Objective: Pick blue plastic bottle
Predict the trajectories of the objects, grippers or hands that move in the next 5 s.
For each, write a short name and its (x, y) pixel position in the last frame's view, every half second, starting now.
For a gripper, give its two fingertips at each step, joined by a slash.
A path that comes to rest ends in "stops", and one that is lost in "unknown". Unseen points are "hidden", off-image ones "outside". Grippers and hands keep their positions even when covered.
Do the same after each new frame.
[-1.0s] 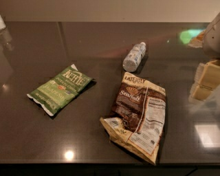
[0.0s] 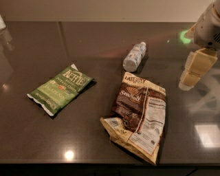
clear plastic bottle with blue label: (135, 57) (135, 57) (135, 57) (135, 57) (135, 57) (135, 57) (135, 57) (135, 57) (135, 57) (136, 57) (137, 52)
robot gripper: (184, 89)/(186, 36) (170, 76)/(178, 31) (153, 67)/(167, 28) (132, 61)/(157, 31) (118, 57)/(153, 36) (119, 54)/(159, 39) (119, 54)/(160, 43) (119, 55)/(157, 47) (120, 58)/(151, 52) (126, 58)/(147, 54) (128, 54)/(145, 49)

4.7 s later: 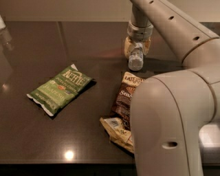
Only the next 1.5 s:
clear plastic bottle with blue label: (136, 56) (137, 49) (137, 42) (137, 37)
robot gripper: (128, 58)/(145, 55) (128, 52)/(144, 46) (127, 45)/(144, 38) (127, 41)/(143, 33)

